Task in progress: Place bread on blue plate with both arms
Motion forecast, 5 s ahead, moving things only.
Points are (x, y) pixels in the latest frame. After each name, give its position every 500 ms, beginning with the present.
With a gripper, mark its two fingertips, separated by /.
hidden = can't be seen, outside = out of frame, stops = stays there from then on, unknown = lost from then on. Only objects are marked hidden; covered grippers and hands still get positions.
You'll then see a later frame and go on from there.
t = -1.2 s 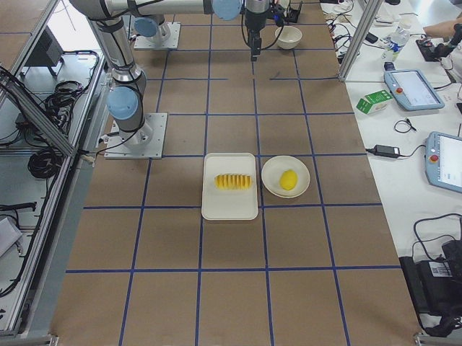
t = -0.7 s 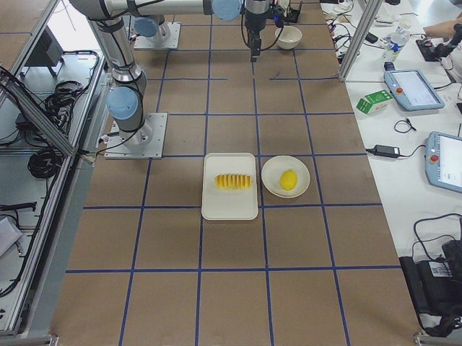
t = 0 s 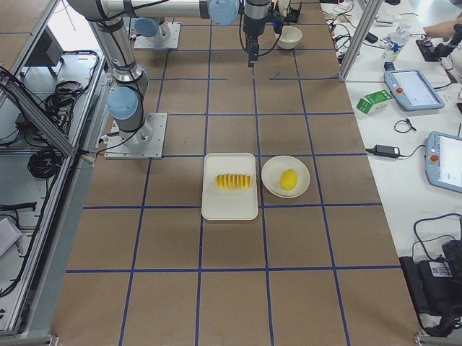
right gripper: (251, 67)/(251, 63) (250, 69)/(250, 65) (250, 70)/(250, 66) (249, 70)/(249, 67) (249, 70)/(249, 67) (248, 74)/(249, 70) (248, 90)/(248, 86) (245, 129)/(245, 124) (236, 162)/(236, 157) (234, 181)/(234, 174) (236, 188)/(236, 181)

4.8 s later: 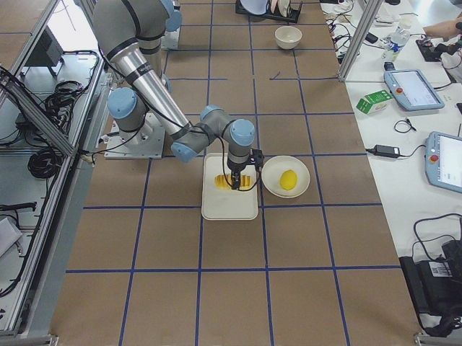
ridged yellow bread: (233, 182) (234, 181) (234, 180) (241, 163) (247, 147) (250, 122) (250, 91) (251, 78) (252, 73) (253, 74) (254, 77)
blue plate: (254, 4) (254, 10) (255, 16) hidden hidden hidden (253, 76) stops
right gripper: (235, 189)/(235, 182) (237, 187)/(237, 180) (239, 184)/(239, 178) (246, 167)/(246, 161) (253, 150)/(253, 144) (255, 125)/(255, 119) (254, 94)/(254, 89) (255, 80)/(255, 76) (255, 75)/(255, 71) (258, 76)/(258, 72) (260, 77)/(260, 73)
left gripper: outside outside (250, 7)/(248, 6) (249, 29)/(248, 28) (247, 51)/(247, 49) outside outside outside outside outside outside

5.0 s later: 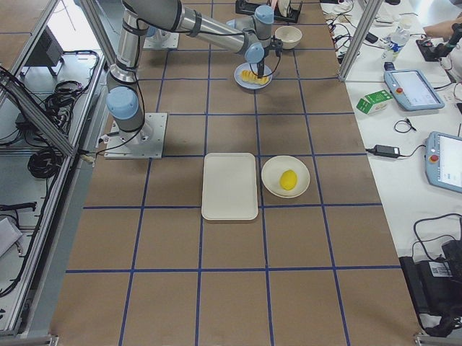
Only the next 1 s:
right gripper: (261, 78)/(261, 74) (255, 69)/(255, 65) (249, 60)/(249, 56)

